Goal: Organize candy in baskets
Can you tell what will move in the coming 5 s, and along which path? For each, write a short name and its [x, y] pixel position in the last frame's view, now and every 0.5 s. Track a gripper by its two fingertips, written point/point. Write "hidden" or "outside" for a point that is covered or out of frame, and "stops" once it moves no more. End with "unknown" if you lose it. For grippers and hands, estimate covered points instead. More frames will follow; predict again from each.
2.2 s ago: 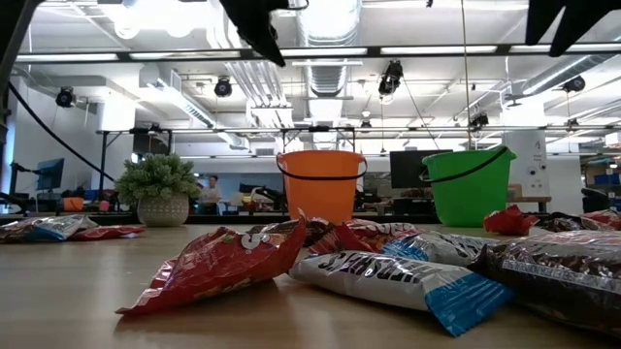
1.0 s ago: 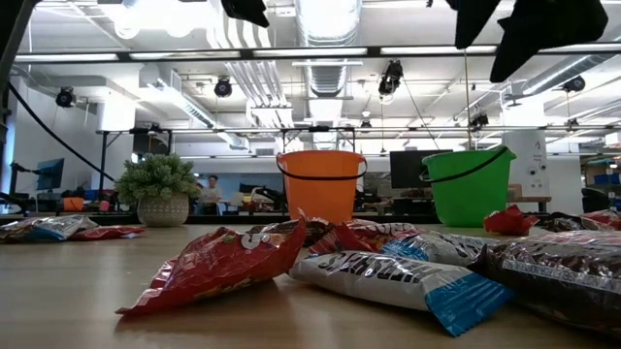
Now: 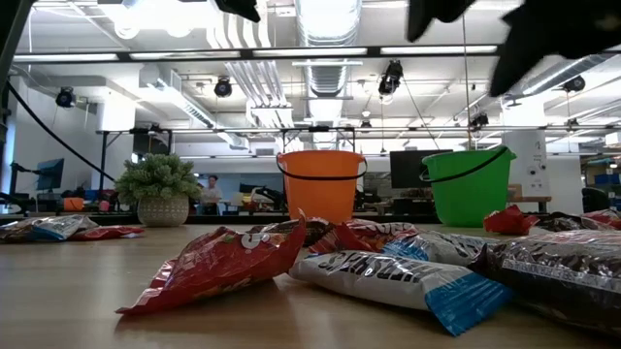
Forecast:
brown candy packet: [568, 279] [568, 279] [568, 279] [568, 279] [568, 279] [568, 279] [561, 273] [555, 87] hidden hidden hidden
robot's right gripper: outside/[500, 42] outside/[568, 37] [481, 39]/[609, 98] [565, 75]/outside [572, 142]/outside [567, 174]/outside outside outside outside outside outside

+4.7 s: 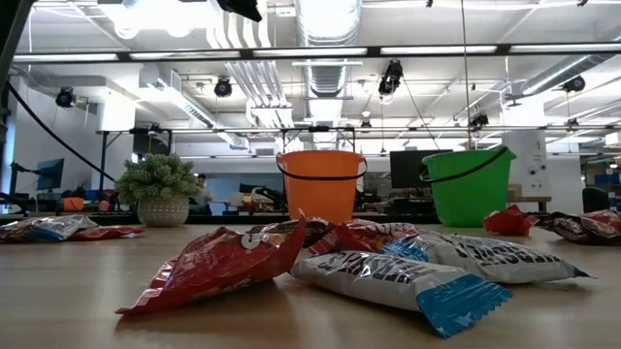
robot's left gripper: [259, 18]/[255, 5] [259, 18]/[255, 5] [257, 25]/[254, 14] [257, 25]/[254, 14] [257, 24]/[254, 14] [258, 24]/[255, 14] [258, 24]/[256, 14] [258, 24]/[255, 14] [258, 24]/[255, 14] stops

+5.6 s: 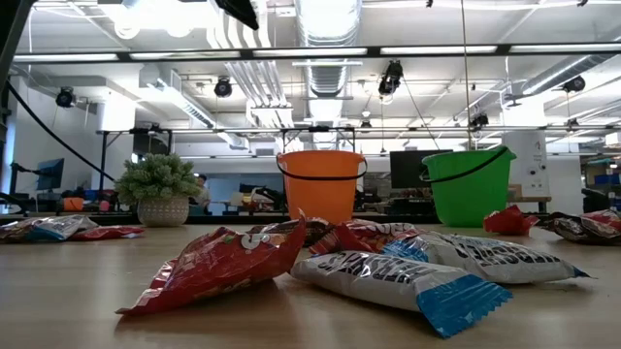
robot's left gripper: [256, 27]/[254, 19] [256, 28]/[254, 20] [256, 27]/[253, 19] [255, 26]/[253, 18] [255, 22]/[252, 14] [255, 22]/[252, 14] [256, 21]/[254, 14] [256, 20]/[253, 13] [253, 16]/[250, 9] stops

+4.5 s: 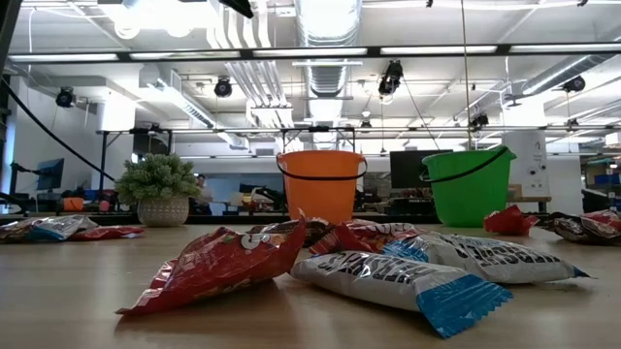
robot's left gripper: [251, 16]/[249, 8] [250, 14]/[247, 6] [250, 14]/[247, 6] [250, 13]/[248, 6] [250, 13]/[247, 6] outside [246, 1]/outside [249, 11]/outside [241, 8]/outside [261, 6]/outside [284, 24]/[275, 2]
robot's right gripper: outside outside outside outside outside outside outside outside outside outside [617, 17]/[619, 29]

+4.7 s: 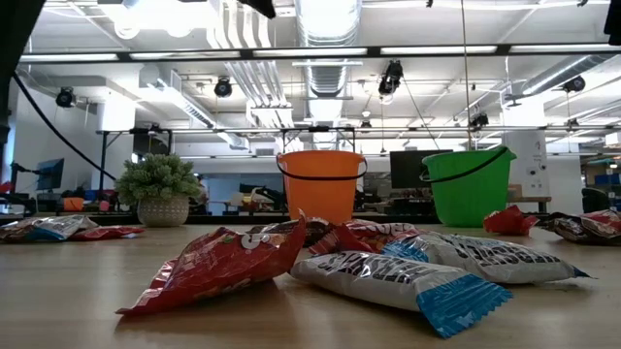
brown candy packet: [292, 232] [292, 232] [292, 232] [292, 232] [292, 232] [292, 232] [290, 233] [288, 223] [285, 199] [322, 86] [350, 20]
robot's left gripper: [272, 15]/outside [284, 35]/[274, 12] [256, 97]/[239, 71] [277, 151]/[262, 132] [291, 169]/[277, 151] [307, 195]/[296, 183] [294, 239]/[282, 235] [281, 239]/[277, 238] [280, 197]/[279, 196] [322, 69]/[322, 68] [335, 32]/[335, 31]
robot's right gripper: [618, 17]/outside [617, 18]/[619, 29] [612, 18]/[615, 29] [612, 18]/[615, 29] [612, 18]/[615, 29] [612, 18]/[615, 28] [612, 17]/[615, 28] [612, 17]/[615, 28] [612, 17]/[615, 28] [584, 16]/[588, 27] outside

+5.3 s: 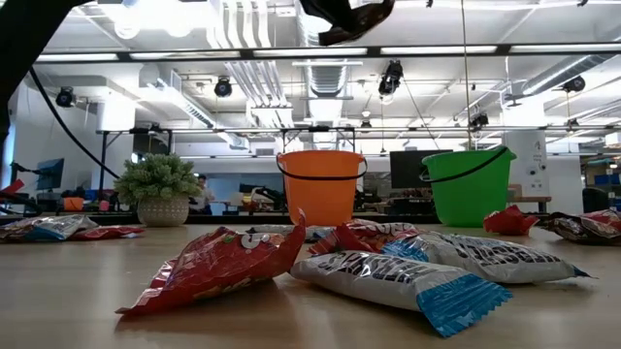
brown candy packet: [357, 21] [367, 15] [377, 9] [384, 4] [384, 4] [384, 4] [386, 4] [388, 4] [409, 9] [443, 17] [471, 24]
robot's left gripper: [353, 28]/[353, 27] [372, 19]/[372, 18] [382, 6]/[383, 5] outside outside outside outside [383, 3]/outside [372, 8]/outside [357, 12]/[358, 2] [335, 11]/[333, 1]

